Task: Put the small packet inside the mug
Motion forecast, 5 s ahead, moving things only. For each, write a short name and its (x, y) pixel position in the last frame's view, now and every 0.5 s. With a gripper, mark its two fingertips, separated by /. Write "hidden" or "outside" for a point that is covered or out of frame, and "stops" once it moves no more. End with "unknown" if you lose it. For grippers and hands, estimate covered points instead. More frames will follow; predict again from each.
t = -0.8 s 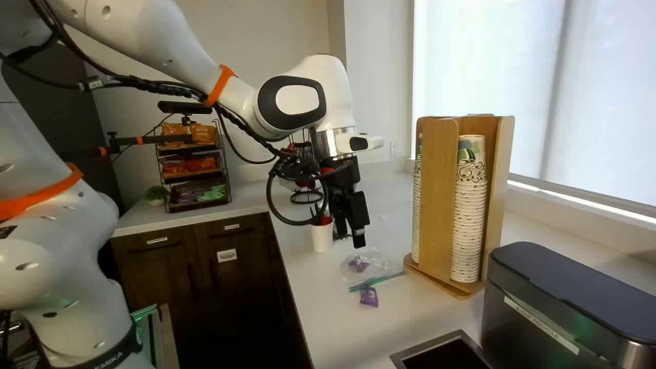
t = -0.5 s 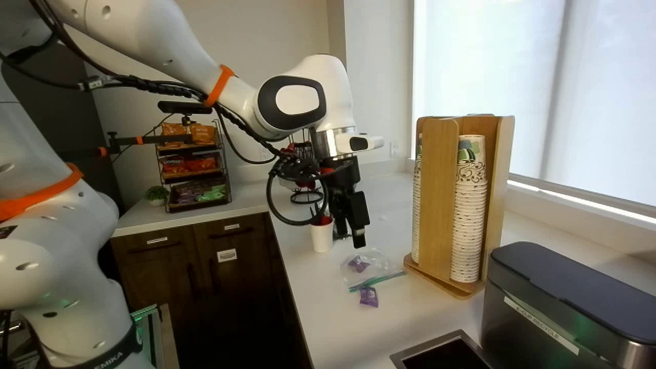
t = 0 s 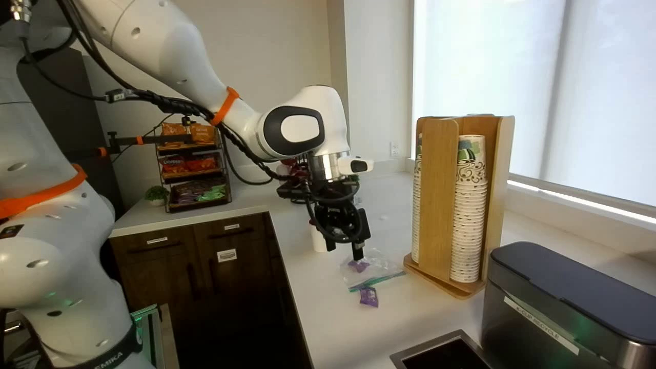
gripper: (359, 259)/(333, 251) (361, 271)/(331, 264) (368, 278)/(333, 275) (374, 288)/(338, 286) (375, 286)/(339, 285) (382, 286)/(347, 289) (381, 285)/(347, 286) (381, 283)/(348, 283) (388, 280)/(356, 280) (389, 287)/(360, 286) (381, 293)/(370, 292)

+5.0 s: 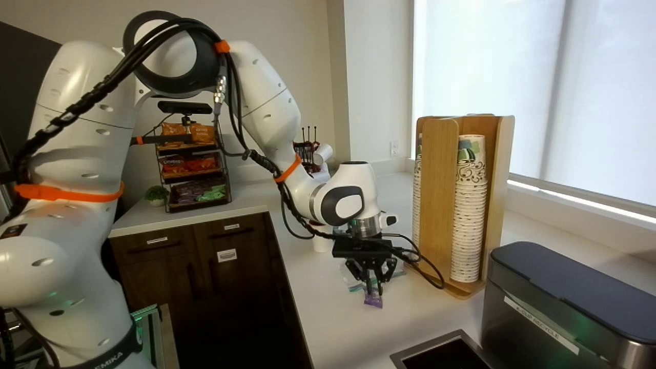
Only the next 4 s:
small purple packet: (373, 297) (359, 274) (345, 250) (331, 229) (324, 218) stops
gripper: (381, 293)/(370, 292) (375, 292)/(375, 292) (353, 259)/(353, 259) (328, 224)/(327, 224) (325, 213)/(325, 213) (323, 212)/(323, 212) (321, 211)/(321, 211) (323, 212)/(323, 213) (325, 210)/(315, 217)

